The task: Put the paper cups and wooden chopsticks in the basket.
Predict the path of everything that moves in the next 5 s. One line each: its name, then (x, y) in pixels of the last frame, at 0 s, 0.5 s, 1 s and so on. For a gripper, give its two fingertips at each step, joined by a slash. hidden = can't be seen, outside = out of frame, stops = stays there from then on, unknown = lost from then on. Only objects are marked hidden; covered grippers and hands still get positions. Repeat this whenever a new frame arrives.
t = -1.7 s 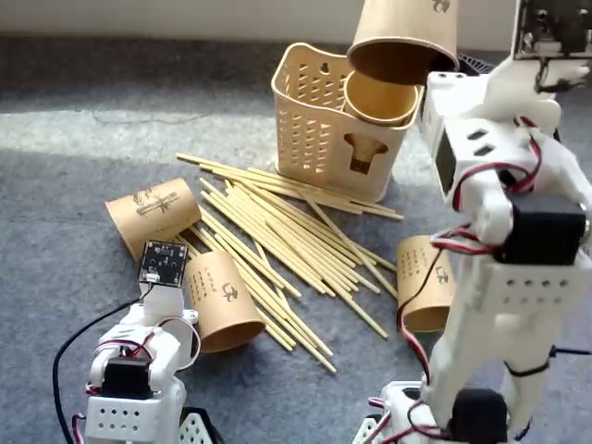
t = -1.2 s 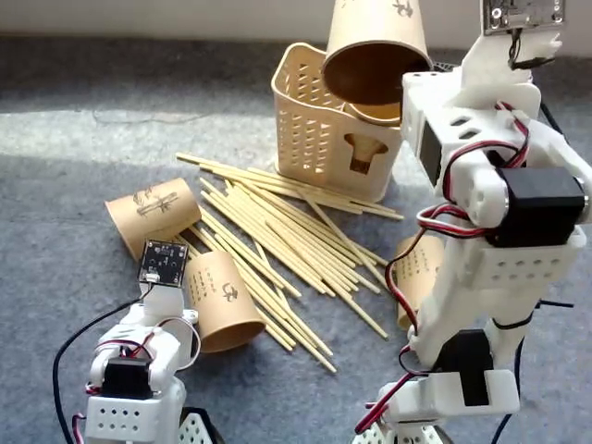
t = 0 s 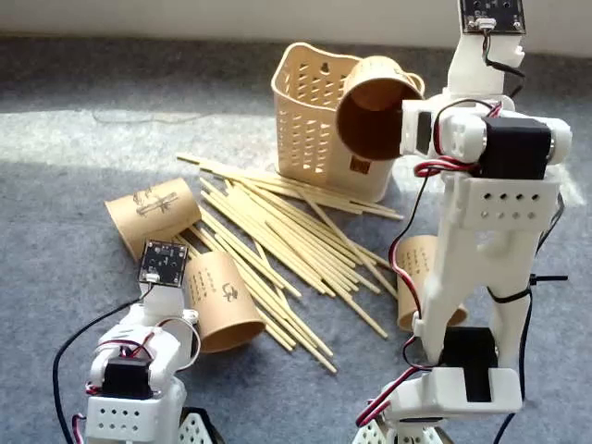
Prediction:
brown paper cup: (377, 106) (380, 106) (381, 99) (377, 92) (378, 90) (381, 92) (378, 89) (371, 83) (364, 78) (368, 79) (378, 81)
right gripper: (413, 115)/(422, 115) (415, 115)/(425, 114) (414, 105)/(423, 104) (411, 97)/(420, 96) (411, 96)/(421, 96) (413, 98)/(422, 99) (407, 94)/(418, 96) (397, 88)/(410, 89) (387, 81)/(402, 81) (375, 70)/(416, 74) (391, 71)/(430, 76)

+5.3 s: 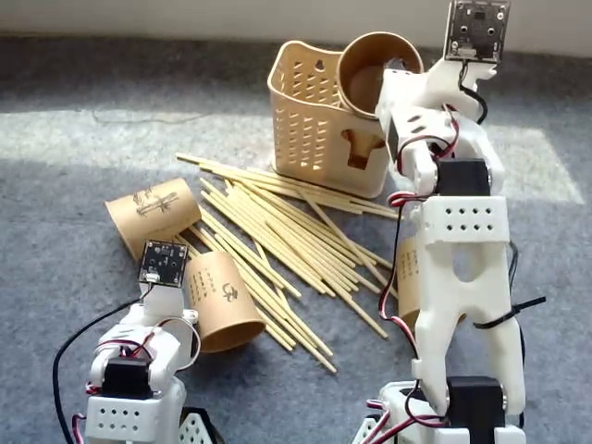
brown paper cup: (378, 81) (376, 86) (375, 91) (373, 95) stops
brown paper cup: (222, 302) (222, 302) (222, 302) (222, 302) (222, 302) (222, 302) (222, 302) (222, 302) (222, 302) (221, 302) (206, 307)
left gripper: (164, 302)/(173, 302) (164, 302)/(173, 302) (164, 302)/(173, 302) (164, 302)/(173, 302) (164, 302)/(173, 302) (164, 302)/(173, 302) (164, 302)/(173, 302) (164, 302)/(173, 302) (164, 302)/(173, 302) (164, 293)/(173, 295) (161, 269)/(169, 272)
right gripper: (393, 63)/(432, 68) (398, 63)/(427, 67) (404, 63)/(422, 65) (409, 63)/(417, 63) (397, 146)/(405, 147) (387, 186)/(394, 187) (383, 195)/(391, 195) (378, 223)/(386, 223) (372, 258)/(380, 258) (367, 290)/(376, 290) (366, 301)/(375, 301)

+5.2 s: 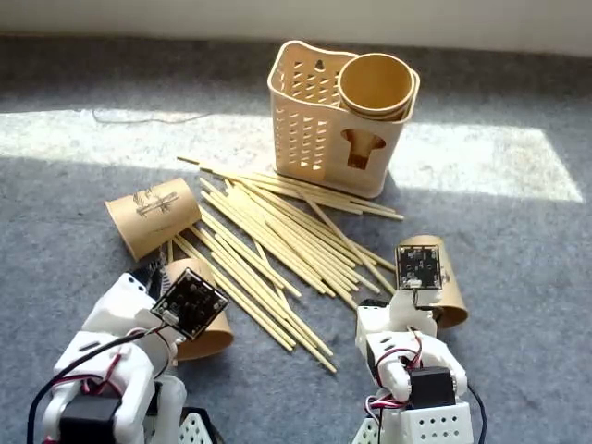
brown paper cup: (197, 310) (198, 309) (198, 309) (198, 303) (200, 297) (207, 300) (207, 295) (206, 305) (206, 300) (211, 292) (214, 269)
left gripper: (159, 258)/(166, 262) (158, 273)/(165, 279) (142, 303)/(154, 318) (152, 305)/(176, 333) (158, 297)/(182, 321) (170, 293)/(180, 304) (170, 288)/(179, 297) (170, 299)/(179, 308) (171, 294)/(181, 301) (176, 287)/(185, 294) (179, 264)/(187, 270)

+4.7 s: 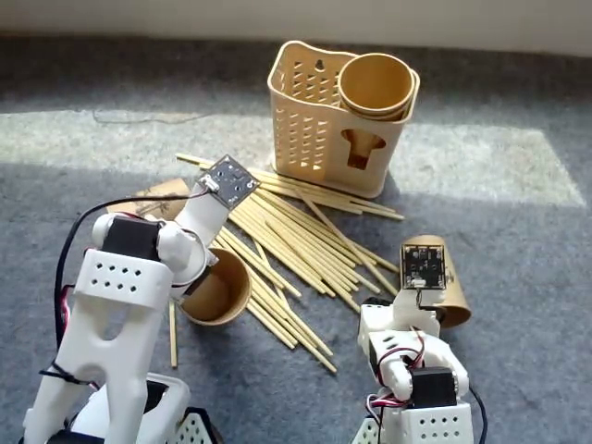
brown paper cup: (214, 288) (214, 257) (226, 220) (252, 176) (304, 123) (354, 90) (374, 88) (382, 81) (376, 77) (374, 76) (383, 79)
left gripper: (179, 284)/(188, 290) (178, 250)/(186, 256) (186, 207)/(195, 212) (206, 155)/(215, 159) (252, 98)/(262, 104) (306, 67)/(315, 73) (331, 73)/(346, 80) (335, 67)/(375, 80) (333, 54)/(374, 68) (323, 66)/(360, 79) (345, 51)/(387, 65)

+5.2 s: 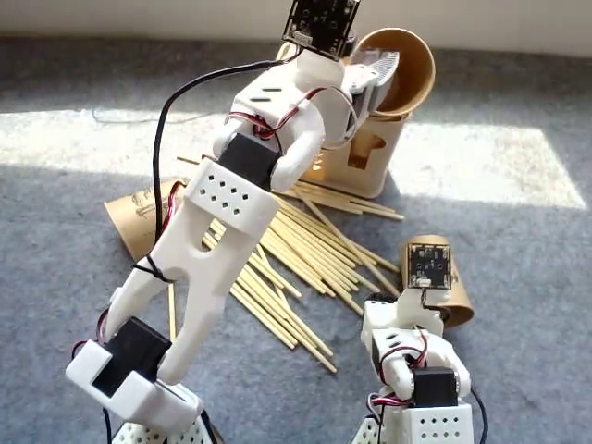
brown paper cup: (386, 79) (391, 79) (389, 80) (384, 80) (376, 78) (368, 74) (368, 74) (368, 74) (373, 88) (374, 94) (374, 94)
left gripper: (354, 36)/(398, 54) (352, 42)/(392, 55) (347, 44)/(385, 58) (323, 50)/(365, 63) (305, 56)/(348, 68) (289, 56)/(334, 69) (285, 65)/(333, 80) (306, 102)/(351, 117) (314, 83)/(355, 98) (270, 96)/(315, 110) (126, 146)/(173, 150)

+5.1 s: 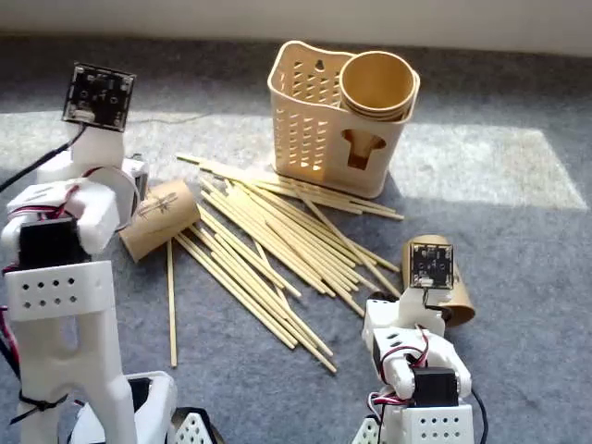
brown paper cup with bamboo print: (154, 216) (154, 216) (154, 216) (172, 212) (194, 206) (202, 199) (193, 187) (191, 186) hidden hidden hidden
left gripper: (92, 157)/(141, 159) (97, 197)/(146, 199) (101, 237)/(152, 239) (126, 235)/(173, 244) (155, 222)/(198, 241) (183, 210)/(227, 231) (189, 204)/(218, 221) (195, 210)/(211, 220) (206, 227)/(218, 235) (211, 236)/(234, 254) (209, 240)/(237, 262)

